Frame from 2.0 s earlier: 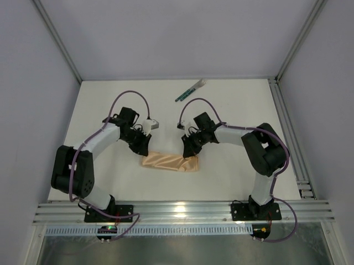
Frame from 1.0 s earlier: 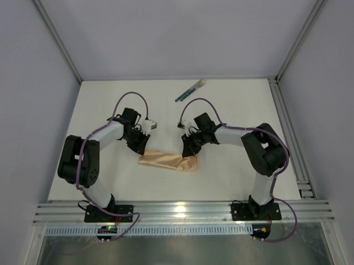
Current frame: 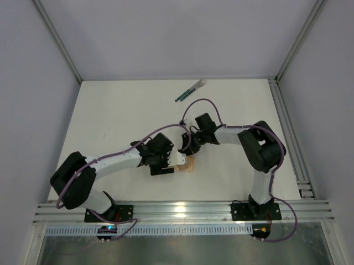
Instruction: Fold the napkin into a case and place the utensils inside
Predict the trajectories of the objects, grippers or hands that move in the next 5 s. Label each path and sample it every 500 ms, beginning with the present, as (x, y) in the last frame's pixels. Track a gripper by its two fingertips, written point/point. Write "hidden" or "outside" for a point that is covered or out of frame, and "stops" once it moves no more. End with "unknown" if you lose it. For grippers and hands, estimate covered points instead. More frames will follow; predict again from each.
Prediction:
robot's left gripper: (159, 157)/(160, 171) (163, 154)/(162, 164) (163, 160)/(163, 161) stops
robot's right gripper: (180, 157)/(181, 156) (180, 157)/(180, 157) (181, 157)/(183, 155) (197, 137)/(203, 133) (206, 121)/(221, 108) (199, 138)/(206, 115) (199, 144)/(201, 120) (184, 153)/(191, 133) (179, 161)/(182, 142) (176, 163)/(177, 152) (176, 161)/(176, 160)

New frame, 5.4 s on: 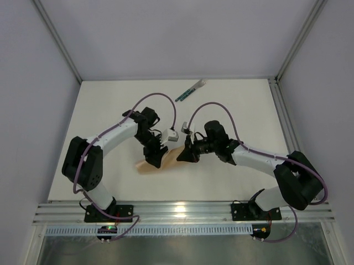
peach cloth napkin: (165, 160) (168, 159) (172, 155) (173, 152) (171, 150) (171, 150) (172, 149) (172, 149) (172, 149) (173, 149) (172, 154)
robot's left gripper: (159, 160)/(160, 167) (154, 156)/(156, 162) (152, 152)/(155, 157) (152, 146)/(155, 150) (149, 143)/(154, 149) (148, 139)/(150, 141) (147, 148)/(149, 151) (146, 134)/(153, 141) (147, 138)/(153, 145) (146, 143)/(152, 149) (148, 148)/(151, 150)
robot's right gripper: (177, 159)/(177, 158) (181, 156)/(181, 155) (185, 154)/(186, 154) (186, 149)/(191, 150) (198, 139)/(210, 137) (196, 145)/(197, 145) (195, 147)/(195, 146) (179, 135)/(186, 129) (169, 142)/(173, 135) (168, 147)/(170, 142) (167, 152)/(168, 151)

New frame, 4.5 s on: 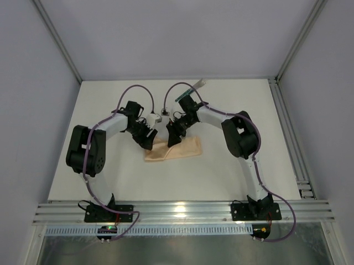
peach cloth napkin: (173, 149) (171, 154) (173, 159) (175, 162) (175, 160) (174, 158) (175, 159) (178, 163) stops
robot's left gripper: (146, 143)/(152, 149) (148, 148)/(151, 150) (147, 139)/(152, 142) (151, 142)/(155, 145) (155, 148)/(158, 151) (153, 149)/(157, 155) (152, 138)/(158, 152) (160, 148)/(161, 161) (155, 140)/(157, 156) (160, 147)/(161, 162) (161, 154)/(162, 159)
robot's right gripper: (168, 147)/(170, 142) (167, 152)/(168, 151) (169, 157)/(169, 157) (172, 160)/(172, 160) (170, 157)/(170, 157) (170, 156)/(170, 155) (171, 157)/(171, 157) (175, 161)/(175, 161) (174, 160)/(174, 159) stops

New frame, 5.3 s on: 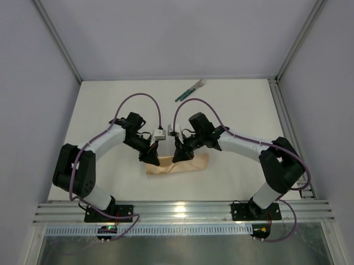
peach cloth napkin: (178, 164) (175, 165) (177, 162) (176, 160) (175, 160) (173, 156) (169, 148) (167, 143) stops
robot's left gripper: (159, 164)/(159, 165) (155, 160)/(156, 161) (153, 154)/(155, 155) (148, 147)/(155, 150) (145, 143)/(153, 148) (145, 143)/(151, 147) (139, 140)/(146, 144) (131, 137)/(141, 141) (137, 103)/(143, 106) (173, 96)/(182, 104) (174, 99)/(178, 103)
robot's right gripper: (173, 161)/(173, 160) (172, 160)/(172, 160) (172, 157)/(173, 156) (179, 142)/(185, 135) (197, 158)/(208, 152) (199, 160)/(201, 159) (195, 145)/(196, 145) (191, 135)/(196, 134) (205, 117)/(215, 116) (213, 128)/(223, 127) (215, 126)/(225, 124)

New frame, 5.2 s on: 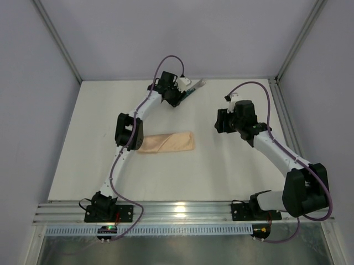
teal-handled knife: (189, 90) (193, 88) (195, 89) (195, 89) (195, 89) (200, 92) (202, 93) (202, 93) (203, 94) (205, 103) (210, 132)
teal-handled fork: (194, 91) (195, 91) (197, 93) (197, 93) (197, 93) (202, 94) (209, 94) stops
robot's left gripper: (175, 100)/(180, 105) (178, 102)/(178, 103) (176, 106)/(176, 106) (164, 110)/(166, 111) (135, 112)/(141, 115) (132, 113)/(138, 116) (131, 108)/(137, 111) (125, 113)/(136, 118) stops
robot's right gripper: (215, 126)/(225, 124) (217, 125)/(227, 123) (216, 126)/(226, 124) (205, 93)/(215, 93) (182, 90)/(184, 91) (195, 96)/(196, 98) (202, 108)/(204, 108) (205, 90)/(210, 89) (211, 104)/(214, 103) (212, 111)/(213, 111) (218, 148)/(219, 148)

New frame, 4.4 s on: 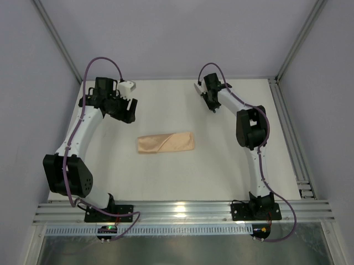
teal-handled knife: (204, 97) (210, 122) (211, 161) (212, 163) (212, 164) (209, 129) (189, 104) (178, 102) (178, 112) (178, 128) hidden
robot's left gripper: (123, 115)/(135, 120) (124, 115)/(135, 120) (124, 116)/(135, 122) (123, 117)/(134, 123) (123, 119)/(134, 125) (132, 126)/(140, 133) (156, 125)/(165, 136) (164, 124)/(164, 124) (160, 130)/(160, 130) (158, 152)/(158, 152) (158, 154)/(158, 154)
robot's right gripper: (212, 110)/(213, 109) (217, 138)/(218, 137) (211, 152)/(218, 149) (211, 153)/(218, 150) (212, 168)/(217, 166) (218, 140)/(218, 140) (173, 115)/(174, 115) (170, 110)/(171, 111) (180, 124)/(187, 119) (169, 148)/(166, 136) (169, 144)/(167, 140)

